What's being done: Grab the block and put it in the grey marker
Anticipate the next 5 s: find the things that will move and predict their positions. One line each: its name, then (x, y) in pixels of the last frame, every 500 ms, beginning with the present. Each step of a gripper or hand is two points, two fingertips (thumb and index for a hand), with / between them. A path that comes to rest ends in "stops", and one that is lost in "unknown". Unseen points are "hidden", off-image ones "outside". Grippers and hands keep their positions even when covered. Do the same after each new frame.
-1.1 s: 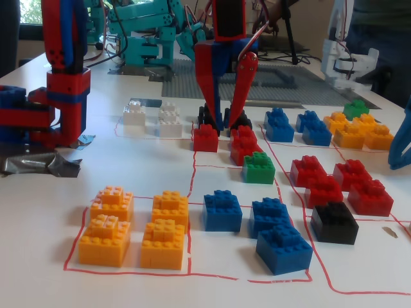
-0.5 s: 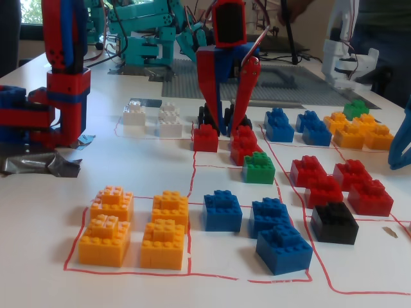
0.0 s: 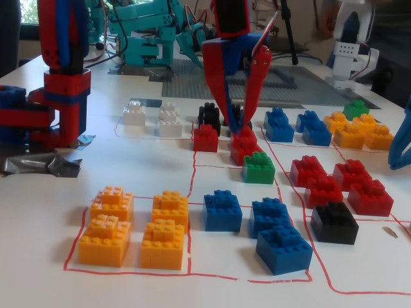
green block: (259, 168) (259, 168) (259, 168) (259, 168) (259, 168) (255, 168) (254, 135) (253, 95) (225, 51) (174, 33) (141, 58)
red and blue gripper: (235, 133)/(242, 131) (236, 143)/(256, 139) (236, 152)/(270, 148) (237, 161)/(284, 156) (237, 167)/(280, 164) (236, 171)/(272, 168) (235, 140)/(268, 134) (234, 101)/(267, 90) (210, 60)/(232, 46) (164, 42)/(176, 32) (136, 63)/(144, 57)
hand on the left: (325, 36)/(316, 33) (319, 40)/(309, 40) (314, 44)/(302, 46) (308, 49)/(295, 53) (302, 47)/(284, 42) (304, 46)/(284, 40) (307, 46)/(288, 41) (310, 45)/(291, 43) (309, 44)/(289, 43) (320, 44)/(308, 41) (327, 38)/(319, 39)

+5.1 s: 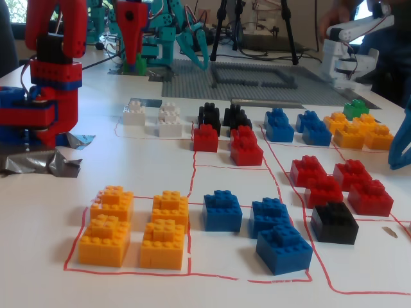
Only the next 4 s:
green block: (136, 65) (138, 88) (140, 96) stops
red and blue gripper: (131, 69)/(139, 64) (135, 94)/(140, 87) (137, 100)/(142, 93) (141, 81)/(147, 75) (156, 51)/(161, 46) (192, 29)/(197, 27) (215, 32)/(220, 30) (220, 44)/(227, 41) (216, 82)/(223, 78)
hand on the left: (328, 37)/(320, 38) (330, 34)/(321, 37) (330, 33)/(321, 36) (331, 29)/(322, 35) (327, 29)/(319, 35) (322, 33)/(310, 35) (315, 31)/(302, 33) (311, 30)/(298, 34) (312, 30)/(297, 34)
hand on the right: outside (383, 14)/(376, 19) (382, 6)/(375, 10) outside outside (247, 12)/(250, 22) (249, 35)/(246, 46) (252, 48)/(246, 65) (254, 46)/(246, 67)

